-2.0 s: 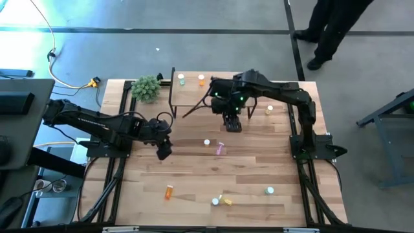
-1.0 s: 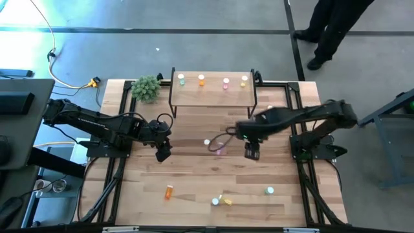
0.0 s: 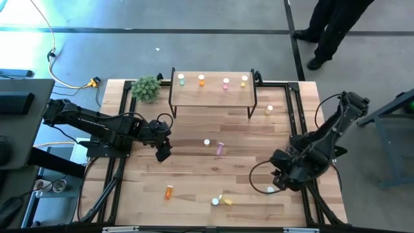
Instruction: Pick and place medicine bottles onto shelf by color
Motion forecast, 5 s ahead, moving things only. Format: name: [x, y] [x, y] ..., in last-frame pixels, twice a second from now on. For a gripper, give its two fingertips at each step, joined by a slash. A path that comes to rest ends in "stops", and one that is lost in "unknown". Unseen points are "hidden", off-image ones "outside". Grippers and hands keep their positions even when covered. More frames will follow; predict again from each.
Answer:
robot's right gripper: [272, 173]/[275, 167] [275, 184]/[278, 177] [281, 196]/[282, 189] [283, 200]/[285, 192] [281, 200]/[282, 191] [276, 195]/[277, 187] [271, 195]/[272, 187] [268, 195]/[270, 187] [268, 193]/[269, 189] stops

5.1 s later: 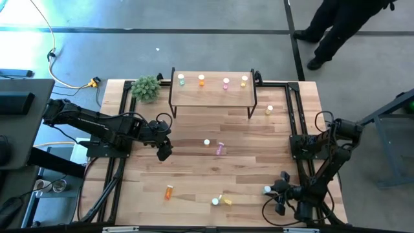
teal medicine bottle with white cap: [266, 190] [261, 189] [254, 182] [247, 173] [235, 163] [223, 153] [216, 147] [214, 143] [214, 150] [215, 152] [215, 154]
robot's left gripper: [169, 140]/[172, 147] [170, 140]/[173, 148] [172, 140]/[175, 148] [180, 139]/[182, 148] [186, 138]/[186, 147] [187, 136]/[187, 145] [186, 130]/[186, 140] [183, 129]/[185, 137] [200, 136]/[200, 145] [213, 139]/[211, 149] [216, 143]/[215, 153]
robot's right gripper: [265, 193]/[266, 190] [258, 191]/[259, 188] [253, 185]/[254, 182] [245, 176]/[246, 172] [232, 166]/[233, 162] [222, 157]/[223, 154] [215, 150]/[216, 147] [213, 148]/[214, 144] [215, 155]/[215, 152] stops

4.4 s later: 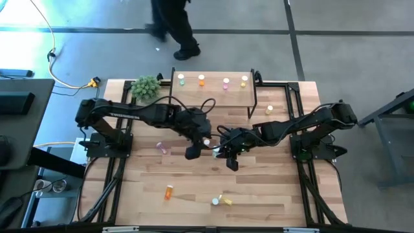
teal medicine bottle with white cap: [215, 151] [215, 154] [214, 156] [218, 161] [223, 162] stops
robot's left gripper: [212, 139]/[210, 148] [216, 142]/[214, 152] [217, 144]/[215, 154] [201, 149]/[200, 158] [192, 157]/[190, 166] [186, 161]/[185, 170] [181, 160]/[181, 169] [181, 154]/[182, 163] [177, 147]/[178, 156] [172, 143]/[174, 152] [172, 142]/[174, 151]
robot's right gripper: [217, 156]/[217, 153] [218, 156]/[218, 153] [217, 156]/[217, 152] [218, 155]/[218, 152] [224, 156]/[224, 153] [227, 158]/[227, 151] [225, 160]/[225, 153] [225, 162]/[225, 155] [234, 161]/[234, 154] [228, 163]/[228, 156] [229, 164]/[228, 157]

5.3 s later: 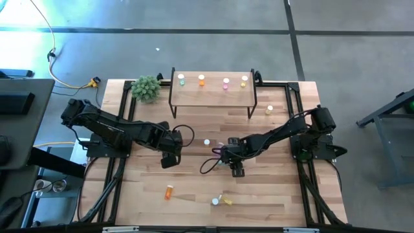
teal medicine bottle with white cap: [224, 162] [223, 162] [222, 161] hidden [208, 154] [205, 152] [204, 147] [204, 144] [204, 143] [204, 143] [205, 135]
robot's left gripper: [172, 142]/[174, 151] [172, 142]/[174, 151] [172, 144]/[173, 154] [171, 146]/[173, 155] [186, 147]/[188, 154] [194, 147]/[197, 152] [198, 147]/[201, 151] [198, 148]/[200, 152] [198, 149]/[199, 151] [199, 146]/[200, 148] [201, 136]/[202, 139]
robot's right gripper: [229, 165]/[228, 158] [229, 165]/[229, 160] [227, 165]/[227, 160] [222, 167]/[221, 163] [216, 156]/[214, 151] [211, 150]/[209, 146] [206, 147]/[204, 143] [207, 143]/[205, 139] [207, 143]/[204, 139] [207, 144]/[204, 138] [212, 137]/[209, 130]

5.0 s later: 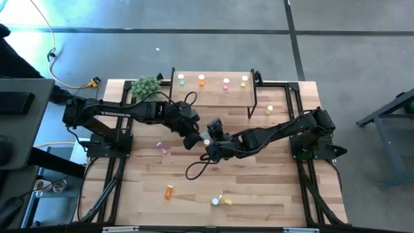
teal medicine bottle with white cap: [205, 135] [205, 127] [198, 118] [190, 110] [180, 106] [176, 104] [172, 103] [171, 103] [180, 113] [189, 119] [192, 110]
robot's left gripper: [201, 136]/[202, 139] [201, 129]/[203, 133] [198, 114]/[200, 118] [189, 111]/[192, 114] [174, 107]/[178, 110] [167, 106]/[172, 108] [166, 103]/[171, 104] [169, 105]/[174, 107] [181, 118]/[185, 122] [187, 119]/[191, 123] [190, 110]/[194, 114]
robot's right gripper: [212, 137]/[209, 130] [218, 123]/[216, 115] [220, 107]/[221, 98] [210, 99]/[212, 89] [207, 101]/[207, 93] [205, 104]/[204, 95] [196, 106]/[195, 97] [195, 108]/[194, 99] [200, 116]/[198, 107] [199, 124]/[196, 116] [195, 116]/[193, 107]

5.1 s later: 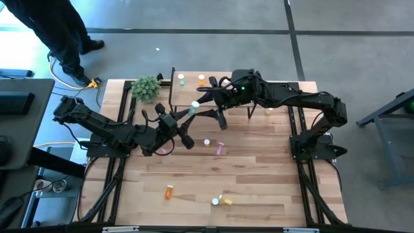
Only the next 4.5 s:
teal medicine bottle with white cap: [193, 108] [196, 105] [197, 104] [198, 104] [201, 105] [207, 114] [205, 131] [201, 137] [197, 141] [195, 140]
robot's left gripper: [192, 109]/[196, 113] [196, 105]/[199, 109] [198, 104]/[201, 108] [198, 104]/[202, 109] [197, 107]/[202, 115] [198, 121]/[201, 130] [197, 126]/[199, 134] [197, 132]/[198, 140] [195, 136]/[196, 143] [196, 136]/[197, 143]
robot's right gripper: [196, 115]/[194, 105] [194, 111]/[193, 102] [194, 109]/[194, 104] [195, 110]/[194, 105] [199, 110]/[199, 105] [206, 120]/[206, 116] [205, 137]/[205, 133] [202, 146]/[202, 142] [197, 147]/[197, 143] [195, 147]/[195, 143]

